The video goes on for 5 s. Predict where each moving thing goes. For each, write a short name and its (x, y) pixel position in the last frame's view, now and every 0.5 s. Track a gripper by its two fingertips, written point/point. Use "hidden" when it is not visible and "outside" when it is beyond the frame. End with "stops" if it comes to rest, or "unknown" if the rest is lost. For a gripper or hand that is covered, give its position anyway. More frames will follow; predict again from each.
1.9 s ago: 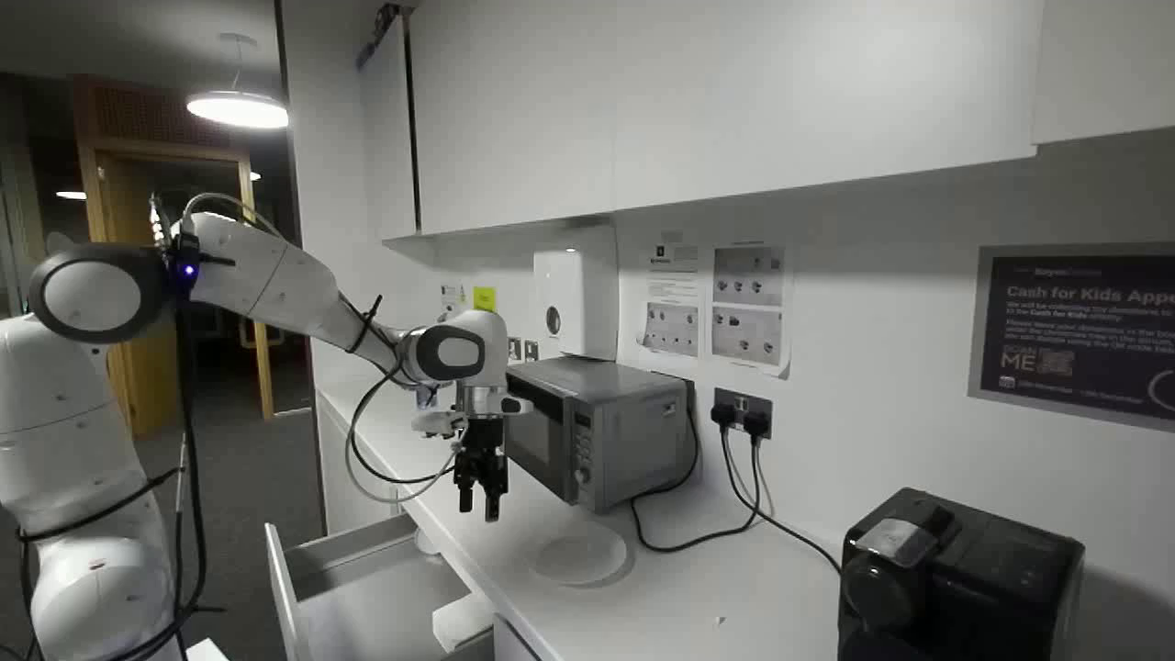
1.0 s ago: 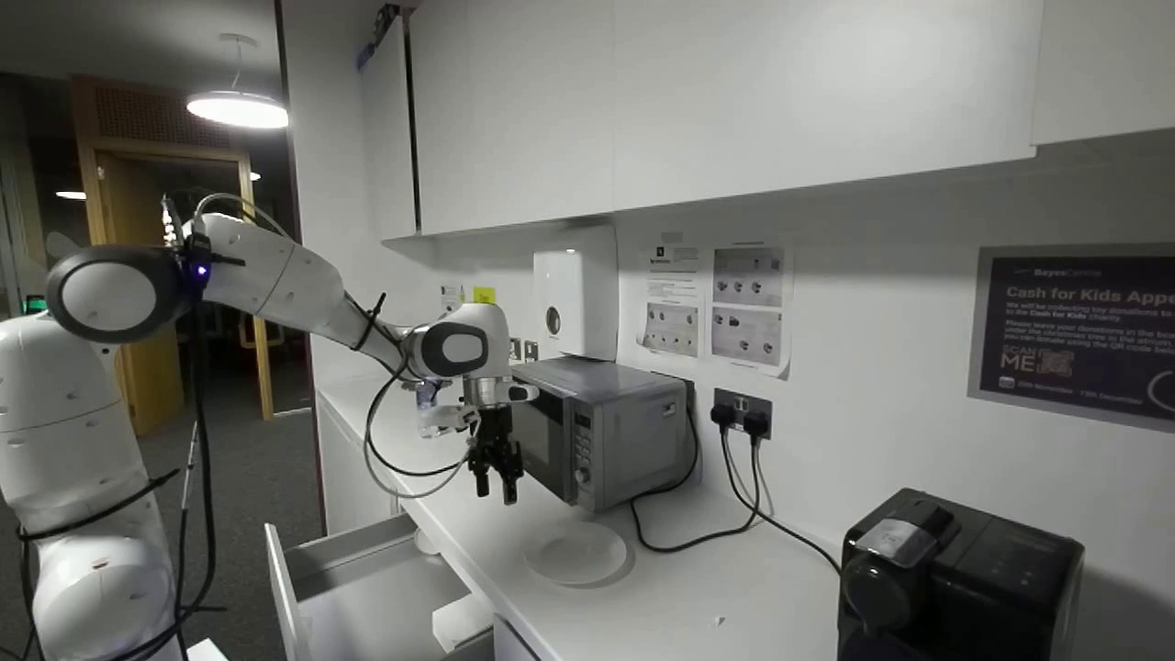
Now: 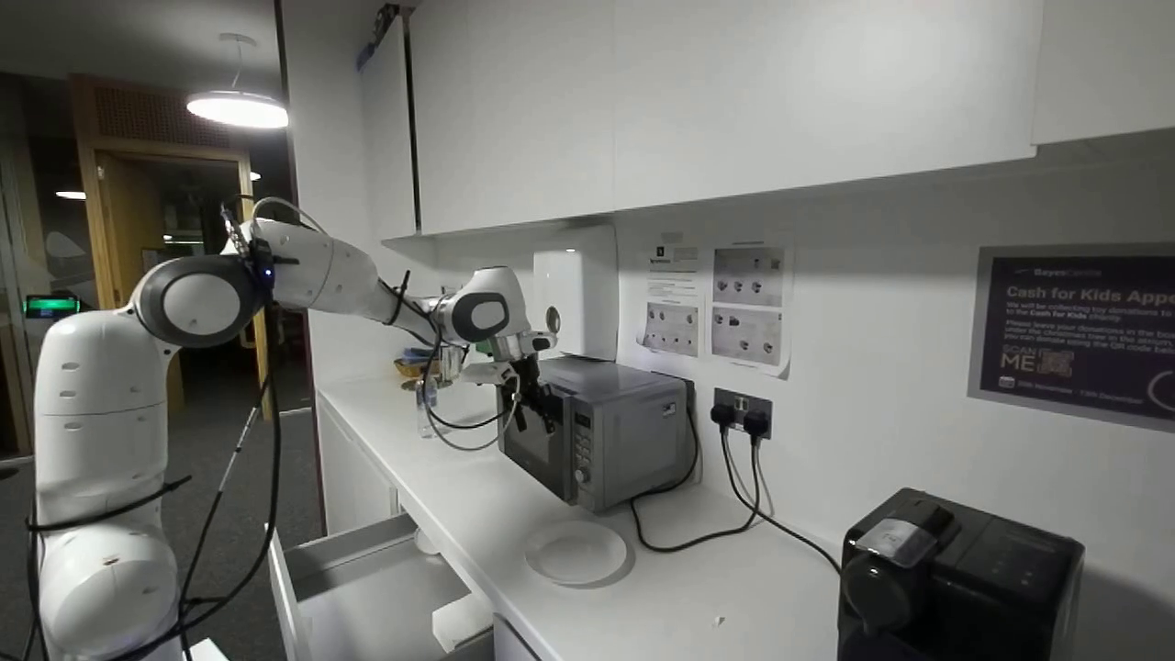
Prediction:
microwave door: (534, 433) (534, 433) (534, 433) (534, 433) (534, 433) (534, 433) (532, 434) (528, 435) (524, 437) (519, 438) (505, 440)
gripper: (551, 435)/(525, 432) (559, 408)/(533, 405) (562, 387)/(536, 385) (568, 375)/(539, 374) (575, 379)/(546, 375) (572, 389)/(541, 386) (570, 394)/(538, 391) (570, 395)/(537, 392) (556, 406)/(524, 401) (544, 410)/(511, 404) (517, 406)/(482, 399)

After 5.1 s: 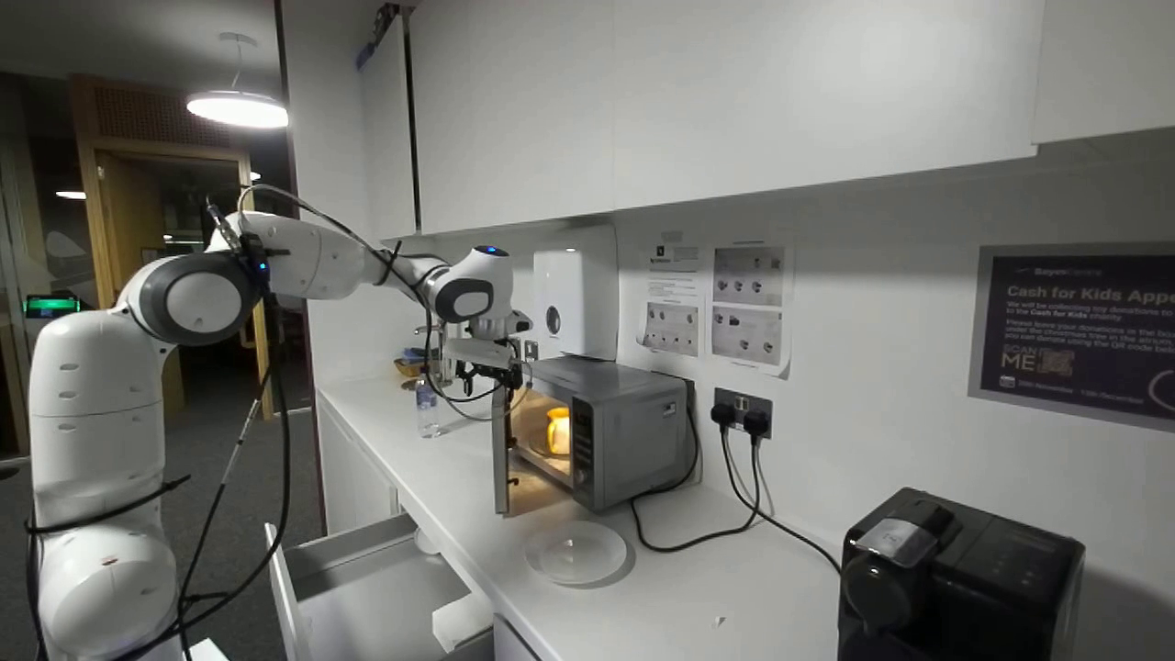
microwave door: (501, 441) (484, 442) (473, 441) (463, 439) (453, 435) stops
gripper: (509, 404)/(473, 397) (478, 411)/(441, 401) (464, 414)/(426, 404) (452, 410)/(414, 401) (438, 406)/(400, 398) (424, 413)/(387, 405) (427, 399)/(390, 393) (439, 363)/(402, 358) (483, 354)/(447, 349) (506, 410)/(473, 401) (532, 458)/(498, 447)

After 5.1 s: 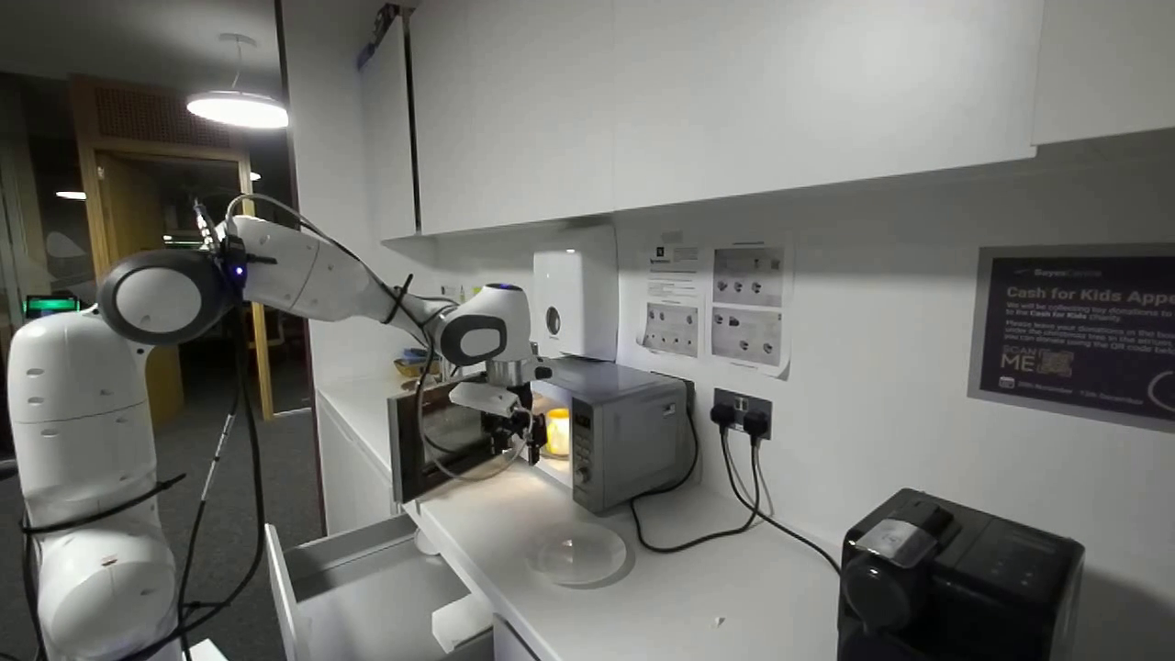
gripper: (534, 463)/(500, 453) (533, 486)/(496, 478) (532, 478)/(494, 476) (535, 468)/(499, 468) (534, 463)/(501, 459) stops

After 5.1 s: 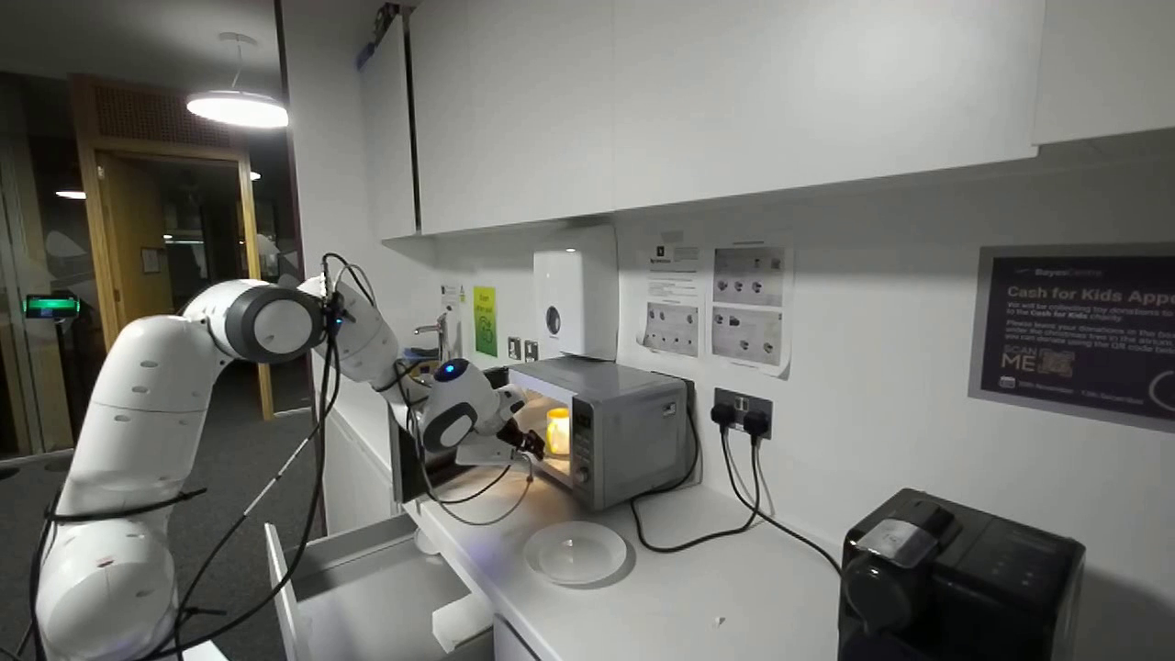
gripper: (541, 457)/(510, 458) (545, 454)/(515, 454) (551, 451)/(521, 450) (556, 446)/(526, 445) (557, 445)/(527, 443) (562, 443)/(532, 441) (562, 443)/(532, 441) (565, 439)/(536, 436) (565, 437)/(536, 434) (560, 434)/(532, 431) (561, 428)/(533, 426)

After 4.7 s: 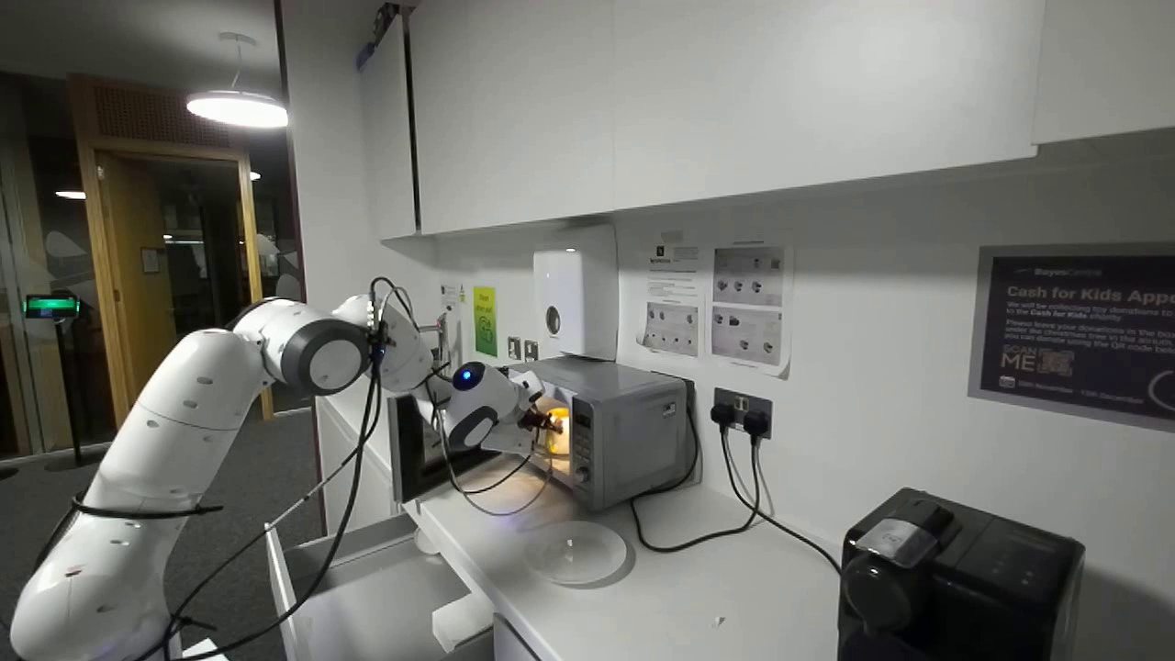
white and yellow mug: (560, 432) (560, 432) (560, 432) (558, 432) (556, 432) (552, 432) (546, 432) (539, 435) (531, 436) (522, 428) (509, 437)
gripper: (560, 431)/(533, 428) (560, 427)/(536, 426) (553, 426)/(546, 426) (552, 426)/(546, 426) (549, 426)/(544, 426) (545, 425)/(540, 425) (538, 427)/(533, 427) (529, 430)/(524, 430) (521, 431)/(516, 431) (513, 421)/(508, 421) (502, 426)/(497, 425)

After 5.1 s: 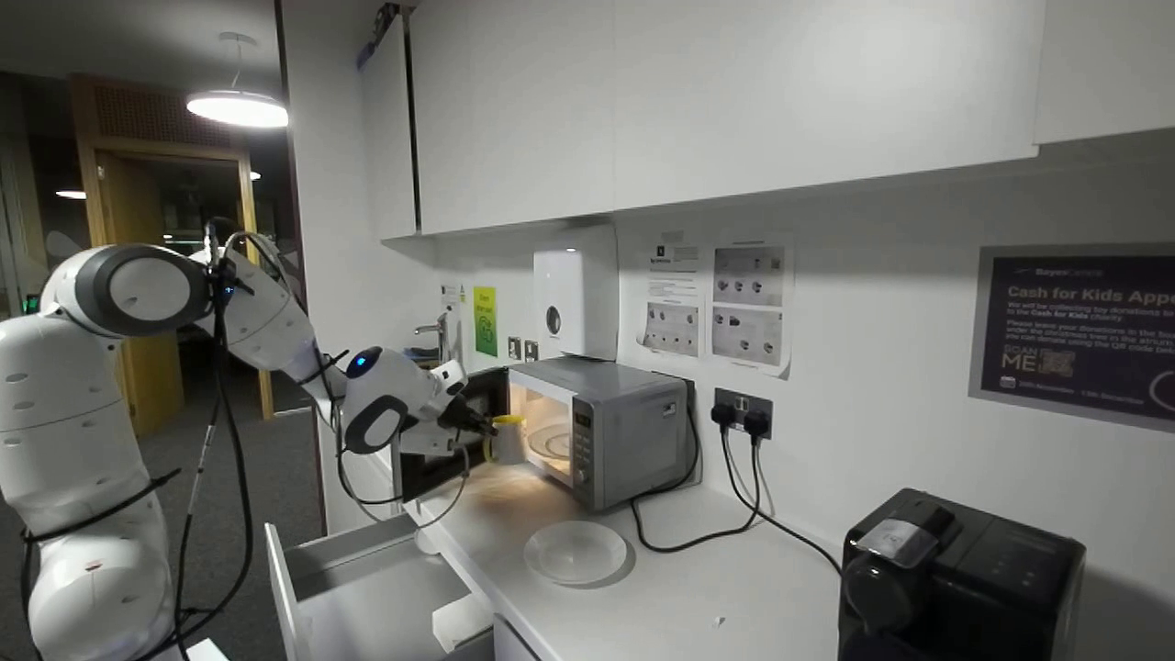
white and yellow mug: (505, 439) (496, 446) (494, 440) (494, 446) (497, 449) (500, 452) (503, 457) (506, 466) (511, 471) stops
gripper: (496, 433)/(491, 433) (484, 438)/(478, 438) (483, 432)/(477, 432) (483, 440)/(477, 439) (492, 446)/(486, 445) (492, 447)/(486, 447) (491, 447)/(485, 447) (498, 457)/(492, 457) (502, 463)/(496, 464) (512, 464)/(504, 465) (512, 467)/(505, 467)

